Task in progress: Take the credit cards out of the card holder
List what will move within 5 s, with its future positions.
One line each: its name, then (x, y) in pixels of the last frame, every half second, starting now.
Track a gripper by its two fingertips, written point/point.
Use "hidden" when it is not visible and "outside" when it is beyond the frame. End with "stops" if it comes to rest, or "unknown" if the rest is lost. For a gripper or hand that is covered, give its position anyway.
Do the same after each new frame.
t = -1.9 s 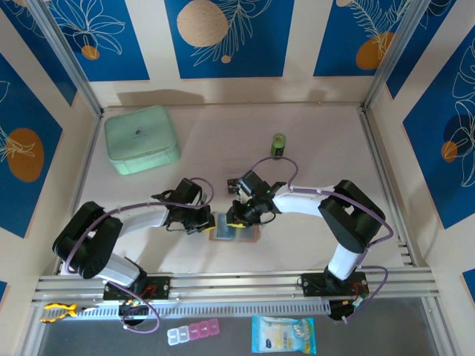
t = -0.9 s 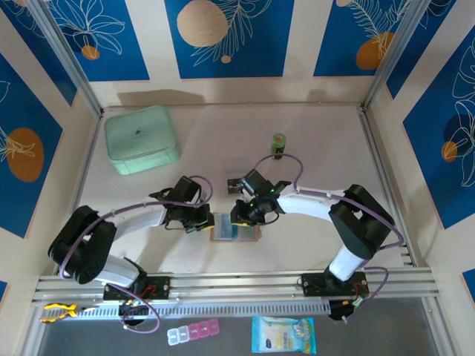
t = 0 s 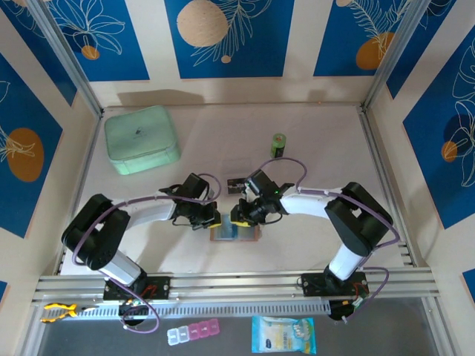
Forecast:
blue credit card: (229, 226) (229, 226) (229, 226) (229, 227) (229, 227) (235, 226) (242, 218) (248, 201) (246, 179) (242, 167) (242, 171)
robot's left gripper: (219, 220)/(219, 220) (218, 220)/(218, 220) (219, 221)/(219, 221) (219, 223)/(220, 223) (219, 223)/(220, 223) (219, 224)/(220, 223) (218, 224)/(219, 224) (217, 220)/(219, 220) (208, 218)/(210, 217) (204, 218)/(207, 218) (201, 221)/(204, 220)
robot's right gripper: (234, 216)/(240, 219) (235, 219)/(241, 221) (236, 217)/(241, 219) (238, 222)/(243, 224) (237, 222)/(239, 223) (241, 220)/(242, 220) (249, 215)/(249, 215) (255, 197)/(256, 196) (256, 171)/(256, 171) (250, 160)/(250, 159) (251, 167)/(251, 167)

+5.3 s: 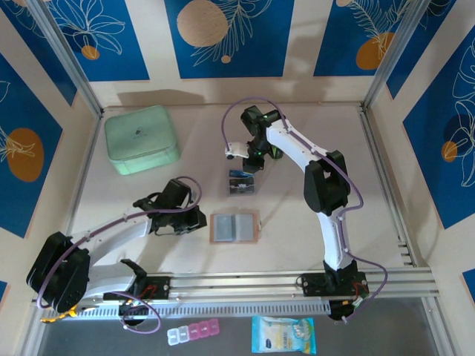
robot's left gripper: (200, 221)/(203, 220) (200, 220)/(202, 220) (200, 221)/(202, 220) (200, 221)/(203, 220) (206, 222)/(208, 221) (210, 223)/(210, 223) (210, 225)/(210, 224) (208, 224)/(208, 224) (207, 224)/(207, 224) (206, 217)/(209, 216) (216, 219)/(221, 218)
robot's right gripper: (251, 169)/(251, 166) (246, 161)/(247, 158) (244, 165)/(245, 161) (244, 163)/(246, 158) (241, 173)/(244, 172) (226, 202)/(231, 202) (222, 217)/(230, 219) (222, 223)/(229, 225) (226, 223)/(233, 224) (231, 223)/(238, 225) (232, 224)/(237, 226)

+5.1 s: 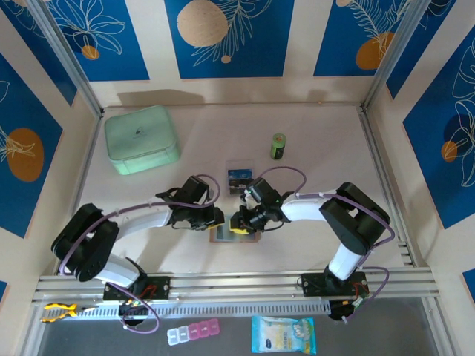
robot's left gripper: (217, 220)/(222, 218) (221, 222)/(227, 220) (224, 220)/(230, 218) (236, 215)/(244, 212) (242, 219)/(252, 217) (243, 221)/(252, 218) (227, 209)/(234, 206) (212, 219)/(215, 217) (212, 221)/(215, 220) stops
robot's right gripper: (232, 224)/(237, 226) (232, 223)/(236, 226) (235, 217)/(239, 220) (252, 205)/(257, 208) (260, 203)/(265, 207) (260, 204)/(266, 207) (251, 210)/(256, 213) (235, 214)/(241, 217) (230, 218)/(236, 221) (230, 221)/(235, 223) (230, 222)/(235, 224)

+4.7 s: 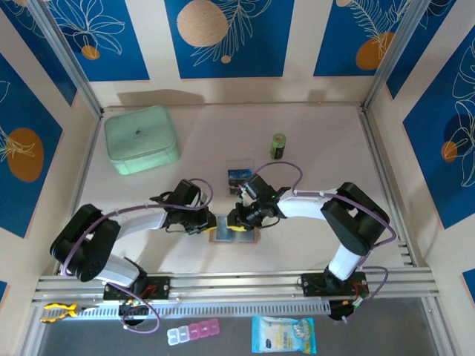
robot's left gripper: (212, 223)/(214, 222) (212, 223)/(214, 222) (212, 223)/(214, 222) (219, 221)/(220, 221) (220, 222)/(220, 222) (219, 223)/(220, 223) (223, 219)/(223, 219) (222, 222)/(222, 222) stops

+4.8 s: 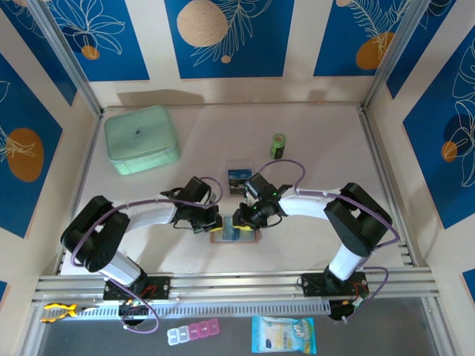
blue credit card: (231, 228) (230, 228) (230, 228) (230, 228) (230, 228) (232, 228) (239, 226) (244, 216) (250, 199) (245, 176) (243, 168)
robot's right gripper: (237, 221)/(244, 223) (236, 222)/(241, 224) (238, 223)/(241, 224) (242, 220)/(245, 221) (236, 223)/(240, 225) (236, 223)/(238, 224) (244, 221)/(245, 221) (249, 210)/(249, 210) (258, 195)/(258, 194) (252, 162)/(252, 162) (251, 162)/(251, 161)

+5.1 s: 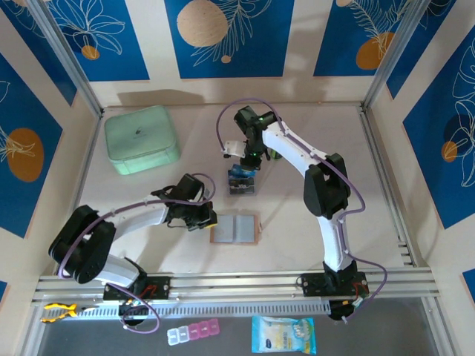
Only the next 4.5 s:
robot's left gripper: (214, 219)/(214, 219) (214, 219)/(214, 219) (211, 221)/(211, 221) (208, 227)/(209, 226) (210, 225)/(210, 225) (213, 225)/(213, 224) (212, 226)/(212, 226) (211, 227)/(212, 226) (211, 227)/(212, 227) (214, 219)/(214, 218)
robot's right gripper: (252, 165)/(252, 162) (253, 167)/(254, 164) (241, 182)/(242, 182) (239, 204)/(239, 204) (229, 215)/(230, 215) (225, 219)/(228, 220) (224, 223)/(229, 224) (226, 225)/(233, 226) (230, 226)/(237, 227) (230, 226)/(236, 227)

